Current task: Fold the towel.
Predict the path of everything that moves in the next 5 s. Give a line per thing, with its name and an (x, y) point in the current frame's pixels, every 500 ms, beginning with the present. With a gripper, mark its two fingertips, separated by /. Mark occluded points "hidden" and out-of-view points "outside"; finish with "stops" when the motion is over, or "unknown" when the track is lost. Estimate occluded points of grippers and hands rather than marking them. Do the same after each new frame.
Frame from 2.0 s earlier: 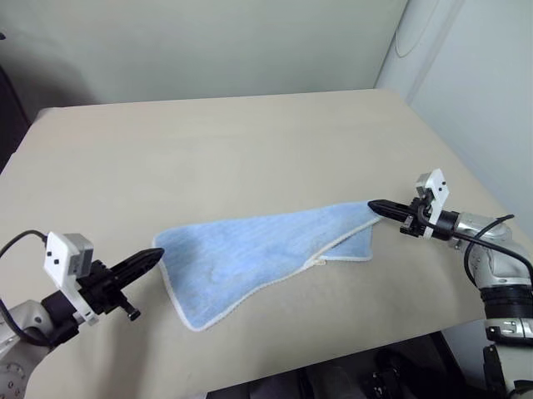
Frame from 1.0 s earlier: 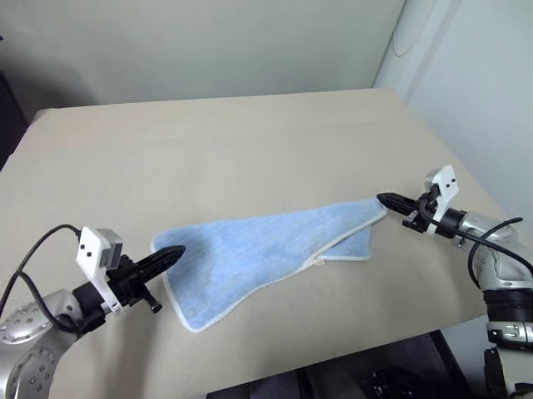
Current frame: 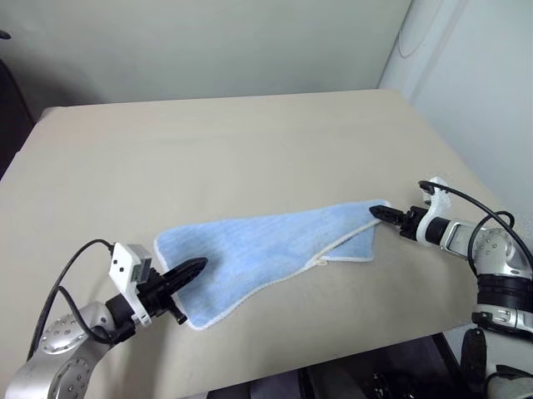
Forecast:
light blue towel: (257, 251) (256, 251) (256, 250) (256, 250) (256, 250) (260, 245) (279, 206) (256, 147) (265, 178) (271, 199) (272, 195)
left gripper: (205, 259)/(207, 261) (198, 270)/(201, 278) (192, 281)/(195, 294) (199, 309)/(194, 339) (202, 313)/(199, 331) (197, 299)/(196, 304) (179, 189)/(181, 192) (151, 112)/(154, 115) (171, 211)/(173, 214) (169, 242)/(171, 246) (168, 217)/(170, 219)
right gripper: (369, 209)/(381, 214) (370, 204)/(378, 209) (371, 200)/(375, 204) (372, 202)/(375, 204) (374, 203)/(376, 205) (376, 196)/(379, 199) (384, 154)/(386, 157) (380, 101)/(381, 105) (371, 168)/(373, 171) (372, 189)/(374, 191) (371, 168)/(373, 170)

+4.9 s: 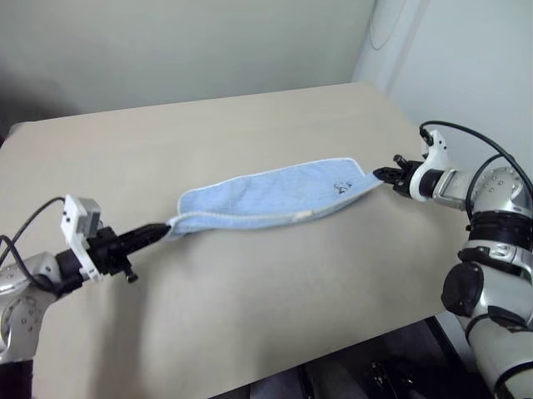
light blue towel: (275, 197) (263, 189) (266, 188) (262, 188) (259, 188) (259, 188) (259, 188) (261, 188) (269, 187) (254, 190) (251, 190)
left gripper: (168, 225)/(171, 228) (167, 184)/(168, 186) (175, 184)/(177, 186) (164, 188)/(179, 189) (137, 197)/(161, 195) (167, 219)/(190, 233) (190, 228)/(212, 248) (197, 231)/(219, 251) (194, 233)/(217, 251) (195, 230)/(219, 248) (188, 229)/(209, 237)
right gripper: (373, 171)/(376, 174) (361, 154)/(363, 156) (350, 141)/(352, 145) (340, 143)/(350, 154) (351, 143)/(365, 157) (349, 164)/(365, 178) (337, 166)/(351, 184) (343, 173)/(347, 179) (343, 159)/(348, 152) (280, 181)/(282, 174) (275, 186)/(280, 178)

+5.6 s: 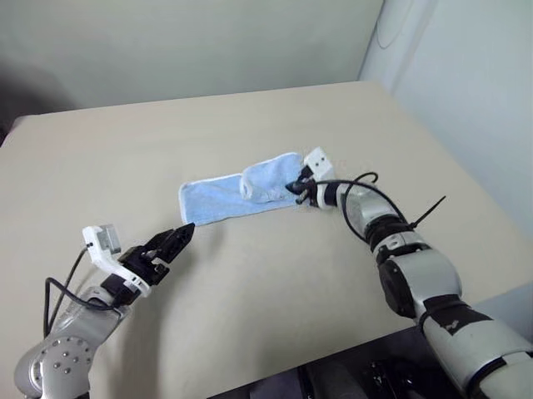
light blue towel: (252, 190) (254, 190) (268, 189) (269, 188) (283, 176) (304, 179) stops
left gripper: (177, 229)/(195, 224) (196, 216)/(208, 206) (214, 212)/(225, 191) (217, 205)/(221, 197) (243, 159)/(242, 154) (321, 181)/(325, 186) (317, 176)/(333, 188) (290, 152)/(294, 153) (289, 175)/(291, 177) (233, 154)/(235, 154) (177, 195)/(179, 195)
right gripper: (285, 186)/(296, 177) (286, 164)/(291, 162) (296, 130)/(298, 129) (296, 130)/(298, 128) (308, 137)/(311, 134) (348, 139)/(351, 137) (359, 144)/(362, 142) (335, 150)/(338, 148) (312, 179)/(316, 176) (322, 170)/(334, 168) (316, 177)/(330, 184)

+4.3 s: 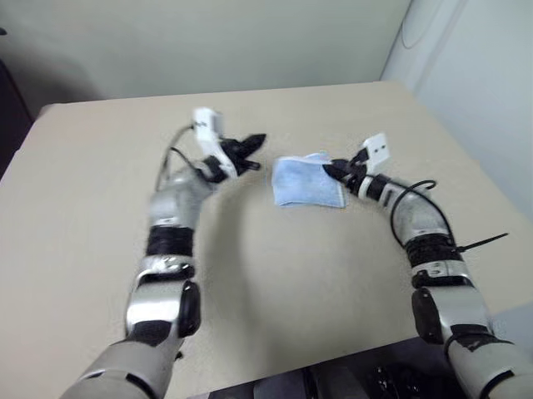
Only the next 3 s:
light blue towel: (307, 180) (307, 180) (304, 179) (349, 178) (395, 178) (431, 178) (428, 178)
left gripper: (264, 135)/(266, 136) (172, 191)/(173, 191) (187, 203)/(189, 202) (197, 204)/(199, 203) (207, 205)/(209, 204) (215, 205)/(217, 204) (177, 199)/(180, 199)
right gripper: (322, 166)/(331, 160) (321, 177)/(338, 184) (306, 178)/(313, 184) (350, 175)/(356, 180) (395, 172)/(399, 177) (440, 168)/(446, 183) (350, 173)/(371, 164)

